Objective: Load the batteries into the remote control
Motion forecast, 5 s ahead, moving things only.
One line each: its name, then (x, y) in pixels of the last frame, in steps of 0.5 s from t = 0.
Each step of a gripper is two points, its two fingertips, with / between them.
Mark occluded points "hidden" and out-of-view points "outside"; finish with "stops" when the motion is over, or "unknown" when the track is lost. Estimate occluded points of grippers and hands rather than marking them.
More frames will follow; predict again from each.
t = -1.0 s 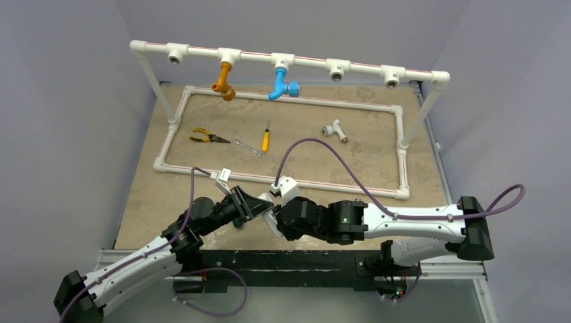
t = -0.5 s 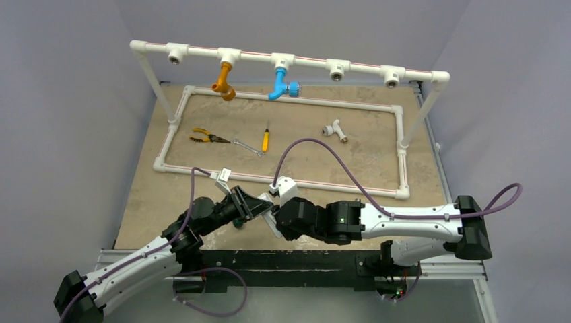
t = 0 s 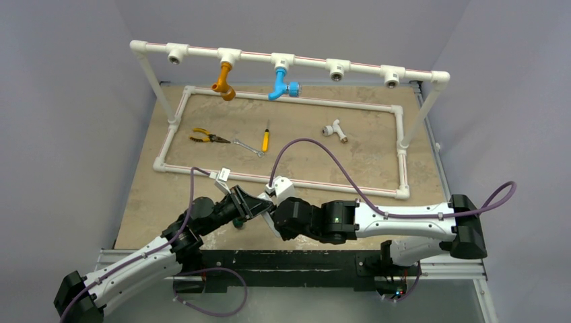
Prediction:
robot's right gripper: (275, 225)/(281, 221) (271, 228)/(283, 217) (281, 214)/(300, 207) (283, 211)/(295, 212) (282, 211)/(293, 212) (281, 213)/(290, 214) (282, 215)/(286, 216) (282, 215)/(290, 216) (283, 214)/(288, 214) (280, 216)/(283, 215) (281, 213)/(283, 213)

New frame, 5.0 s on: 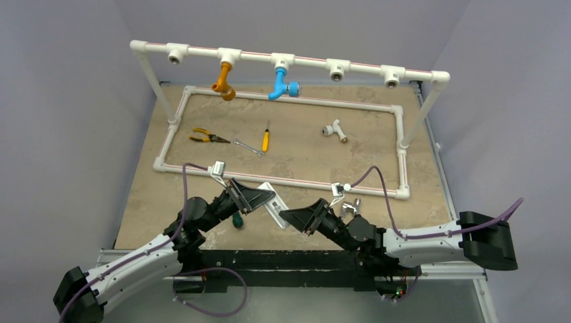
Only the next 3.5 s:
white remote control: (275, 205) (275, 206) (290, 200) (302, 197) hidden (310, 196) hidden (305, 203)
robot's left gripper: (274, 193)/(274, 192) (274, 193)/(274, 191) (268, 195)/(275, 192) (256, 206)/(270, 203) (254, 207)/(268, 204) stops
robot's right gripper: (281, 213)/(283, 213) (281, 213)/(282, 213) (284, 208)/(286, 208) (310, 204)/(314, 203) (314, 200)/(318, 199) (310, 207)/(315, 205) (300, 211)/(313, 204) (294, 200)/(311, 194)

